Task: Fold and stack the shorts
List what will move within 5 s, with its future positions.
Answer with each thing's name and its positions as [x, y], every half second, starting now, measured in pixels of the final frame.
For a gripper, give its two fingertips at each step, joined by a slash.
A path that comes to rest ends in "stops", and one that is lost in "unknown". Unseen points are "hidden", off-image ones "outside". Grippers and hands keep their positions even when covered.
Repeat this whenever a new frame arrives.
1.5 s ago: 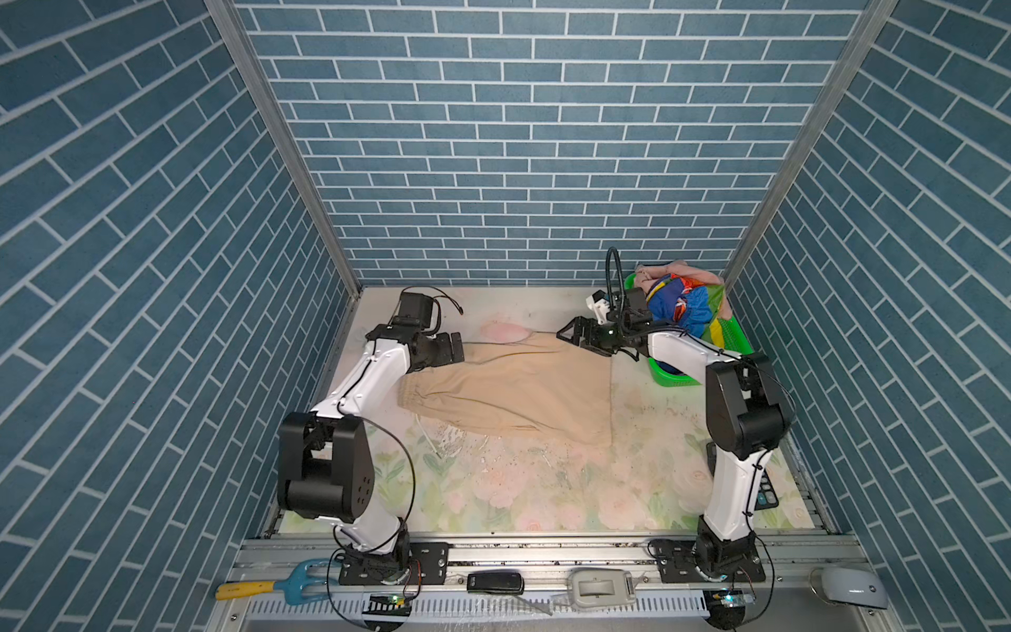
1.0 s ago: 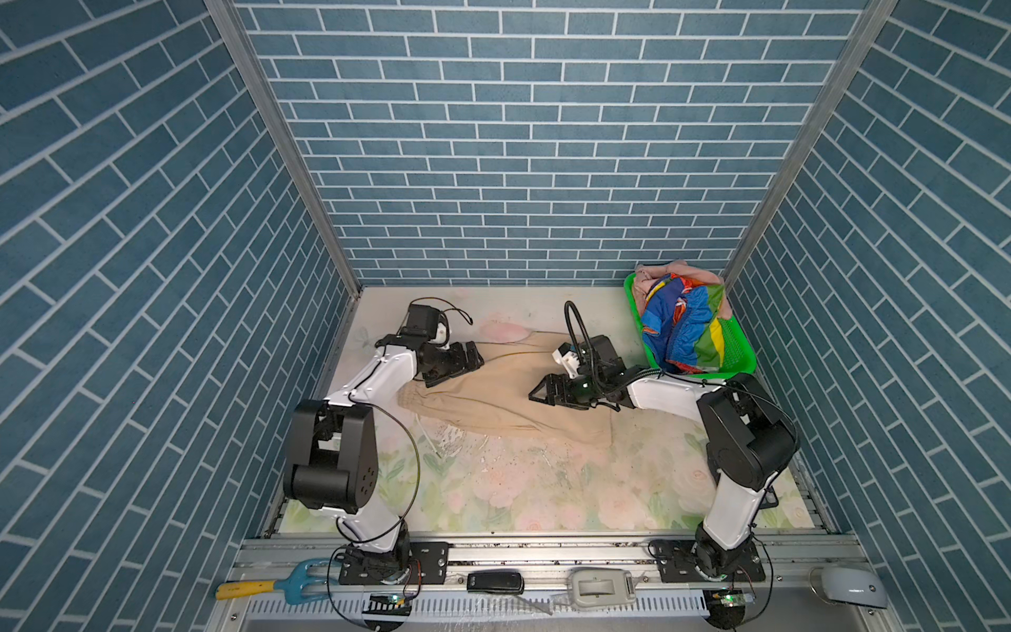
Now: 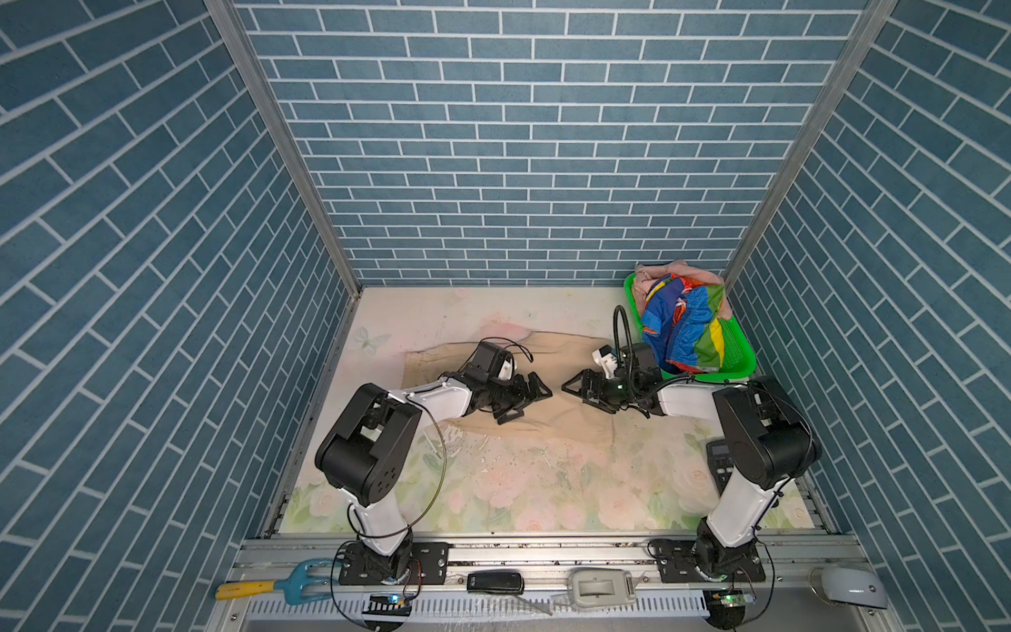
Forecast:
robot's left gripper: [525, 411]/[552, 394] [495, 428]/[522, 409] [444, 357]/[480, 346] [405, 387]/[437, 370] [395, 387]/[428, 373] [405, 385]/[430, 373] [416, 380]/[429, 375] [429, 379]/[431, 379] [423, 374]/[425, 374] [431, 351]/[433, 351] [431, 355]/[433, 355]
robot's right gripper: [564, 388]/[584, 400] [573, 382]/[592, 394] [583, 385]/[607, 397] [584, 381]/[609, 392] [585, 390]/[610, 402] [585, 390]/[609, 402] [585, 390]/[609, 402] [586, 391]/[612, 403] [593, 378]/[623, 388] [543, 351]/[570, 358] [482, 348]/[502, 359]

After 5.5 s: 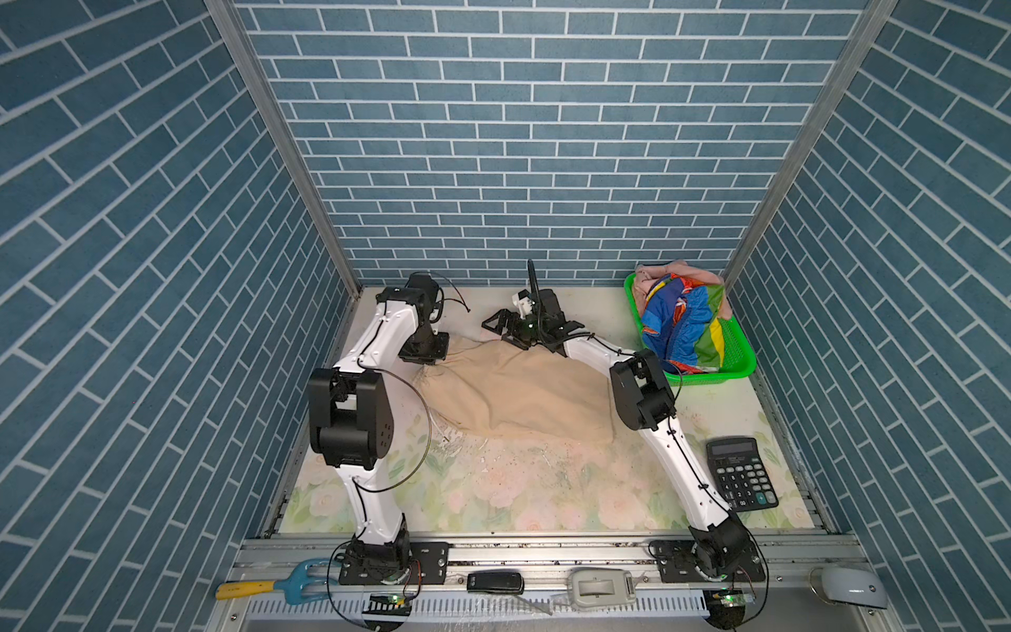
beige shorts: [525, 387] [527, 388] [530, 389] [543, 389] [553, 389] [556, 389] stops
robot's left gripper: [432, 364]/[434, 364] [432, 357]/[434, 357] [454, 352]/[456, 352] [489, 351]/[491, 352] [519, 357]/[521, 358] [546, 373]/[548, 373] [559, 368]/[561, 367] [562, 356]/[564, 355] [555, 355]/[586, 343] [531, 367]/[552, 345] [526, 394]/[540, 367]
robot's right gripper: [482, 325]/[501, 337] [500, 322]/[521, 335] [507, 382]/[528, 392] [525, 393]/[547, 401] [587, 401]/[615, 412] [580, 392]/[606, 402] [578, 391]/[603, 400] [576, 390]/[601, 399] [589, 397]/[619, 407] [563, 381]/[598, 377] [551, 390]/[586, 379]

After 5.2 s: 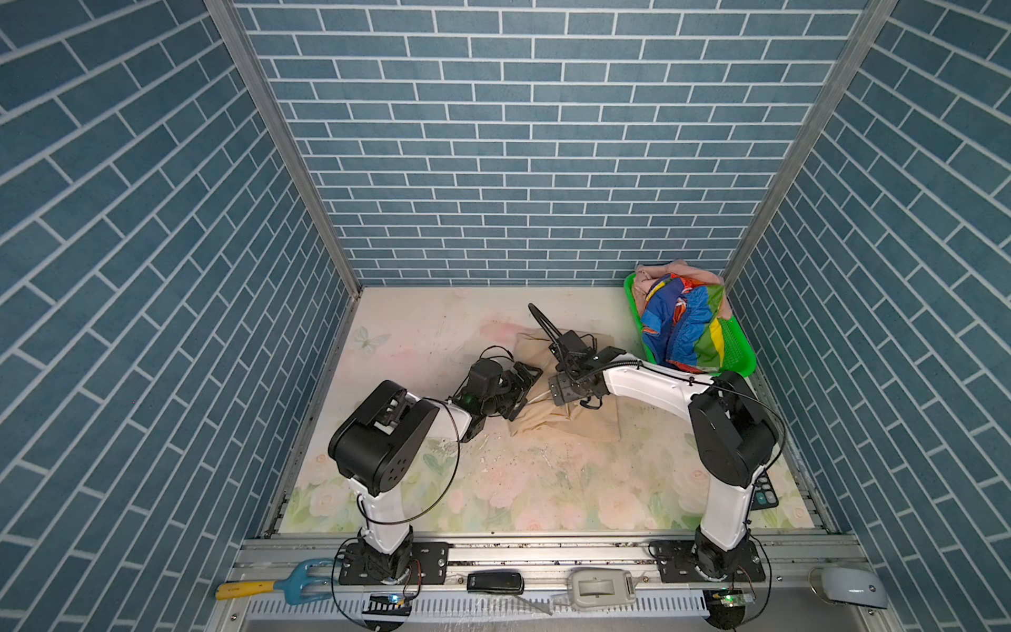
beige shorts: [564, 386] [564, 384] [564, 384] [564, 384] [564, 384] [564, 384] [564, 384] [564, 384] [564, 384] [540, 381] [441, 353]
robot's left gripper: [527, 399]/[541, 373] [523, 402]/[541, 378] [541, 365]/[563, 344] [535, 351]/[555, 328] [527, 349]/[546, 326] [509, 340]/[529, 319] [485, 313]/[516, 303] [502, 363]/[528, 358] [513, 381]/[526, 378] [498, 372]/[499, 372] [393, 330]/[394, 330]
robot's right gripper: [559, 391]/[594, 380] [610, 394]/[649, 390] [572, 354]/[607, 357] [568, 368]/[603, 367] [584, 387]/[619, 386] [590, 386]/[625, 386] [604, 365]/[639, 368] [614, 378]/[650, 383] [618, 381]/[654, 387] [613, 382]/[648, 388] [575, 376]/[608, 377]

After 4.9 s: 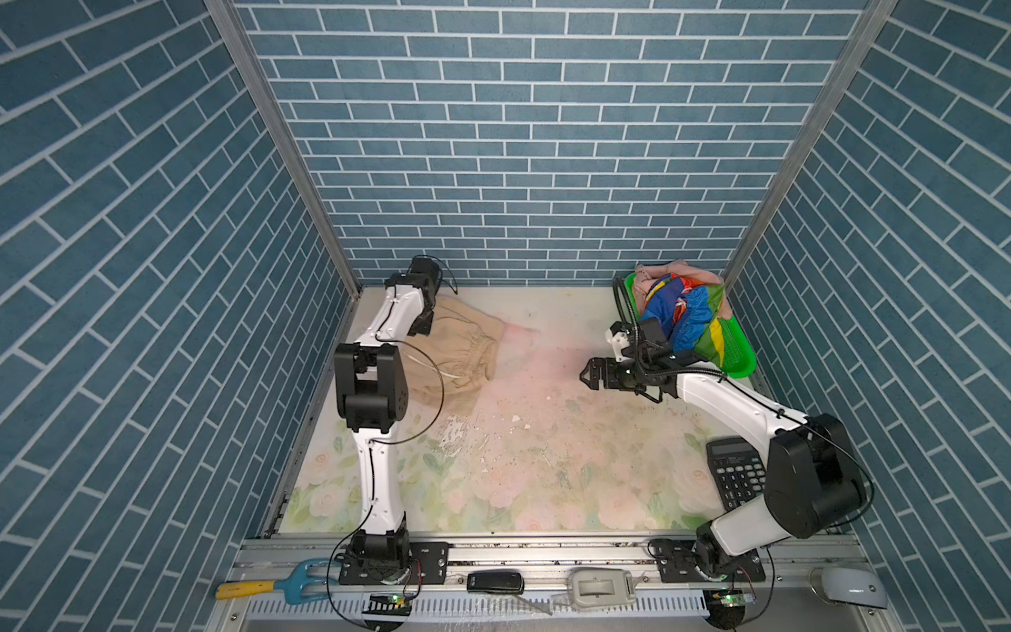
beige shorts: [445, 354] [413, 346] [393, 341] stops
rainbow striped shorts: [682, 322] [682, 322] [682, 322] [683, 323] [684, 327] [686, 325] [635, 289] [543, 327] [561, 359] stops
robot's left gripper: [404, 331]/[404, 332] [366, 326]/[366, 326] [342, 324]/[362, 330] [413, 261]/[451, 275] [546, 291]/[577, 317] [561, 302]/[590, 328] [518, 294]/[554, 313] [456, 302]/[496, 306] [468, 360]/[501, 350] [488, 378]/[517, 365] [516, 381]/[520, 380]
robot's right gripper: [581, 378]/[614, 379] [558, 361]/[589, 365] [555, 361]/[585, 365] [612, 323]/[649, 330] [648, 317]/[683, 326] [661, 313]/[662, 313] [610, 239]/[612, 239] [572, 268]/[573, 268] [585, 334]/[603, 335] [575, 356]/[610, 356] [580, 356]/[614, 360]

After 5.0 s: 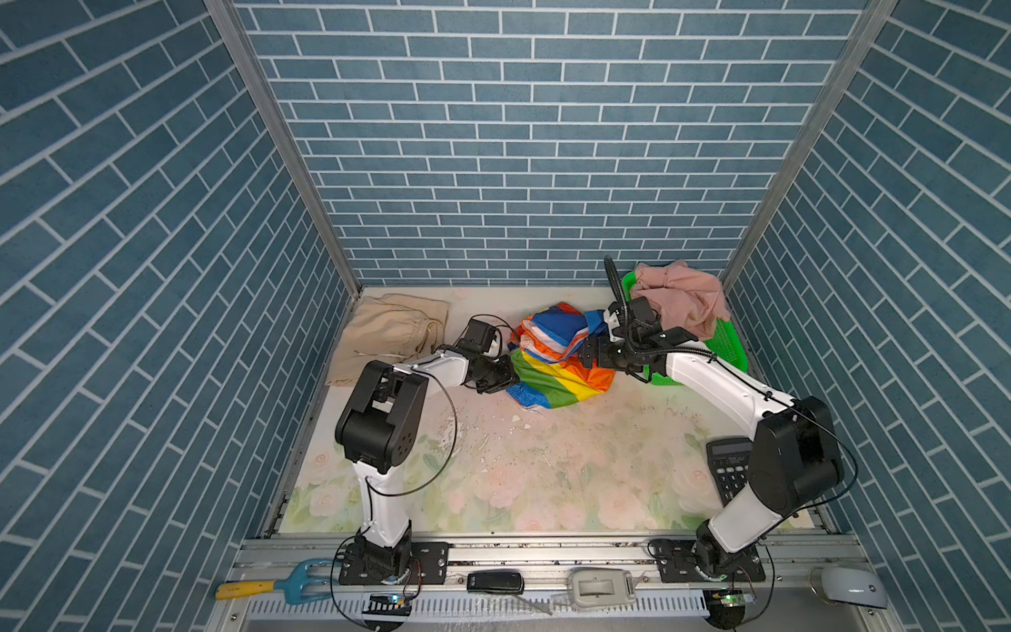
rainbow striped shorts: [561, 359] [561, 326] [556, 305] [535, 293] [502, 288] [488, 288] [483, 285] [511, 279] [549, 310] [553, 346] [547, 368]
robot's left gripper: [513, 383]/[520, 380] [542, 284]/[543, 283] [544, 261]/[545, 260] [532, 211]/[533, 209] [467, 198]/[468, 196] [466, 206]/[467, 204] [467, 206]/[468, 205] [465, 199]/[466, 198] [480, 228]/[481, 226] [461, 326]/[462, 324] [466, 337]/[468, 337]
robot's right gripper: [579, 356]/[614, 359] [584, 363]/[617, 369] [580, 364]/[611, 372] [544, 375]/[574, 381] [526, 376]/[554, 383] [507, 376]/[533, 387] [512, 349]/[534, 360] [555, 323]/[556, 323] [614, 302]/[615, 302] [570, 409]/[585, 408] [573, 315]/[603, 319]

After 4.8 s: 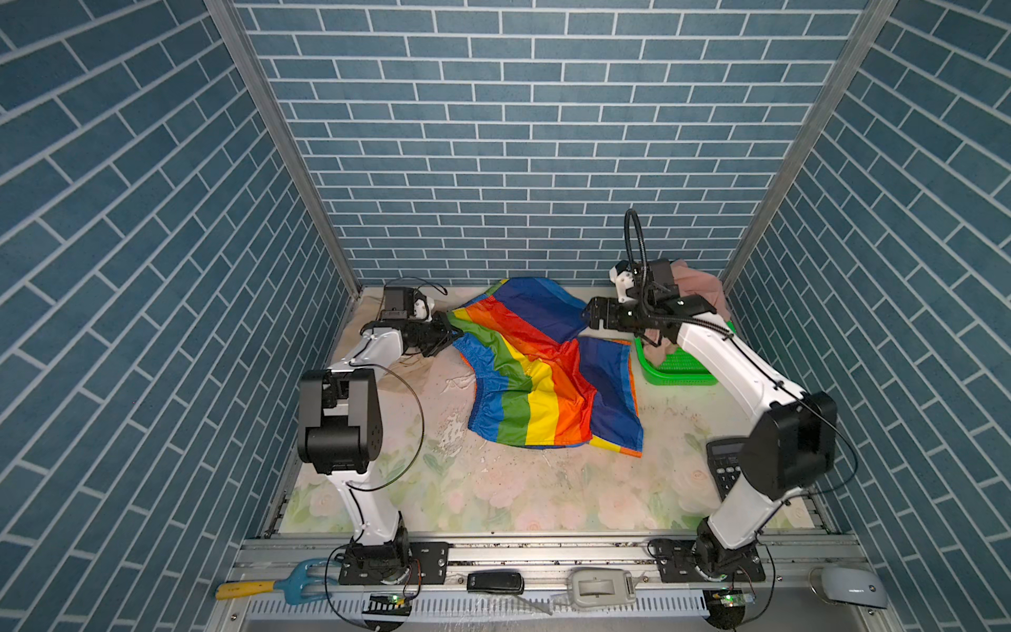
rainbow striped shorts: [547, 368] [548, 368] [549, 370] [551, 382] [547, 397] [547, 397] [547, 397] [546, 398] [544, 405] stops
robot's left gripper: [462, 334]/[463, 333] [466, 357]/[468, 357] [467, 358]/[469, 358] [463, 361]/[469, 359] [432, 325]/[467, 318] [436, 324]/[460, 303] [445, 348]/[465, 335] [456, 347]/[460, 344] [468, 305]/[468, 305] [479, 332]/[480, 333] [473, 333]/[473, 334]
robot's right gripper: [580, 318]/[611, 320] [566, 325]/[595, 329] [578, 318]/[586, 321] [599, 359]/[600, 359] [598, 378]/[598, 378] [598, 376]/[599, 377] [598, 378]/[598, 378] [597, 377]/[598, 377] [586, 392]/[594, 393] [589, 308]/[617, 313] [574, 319]/[600, 324]

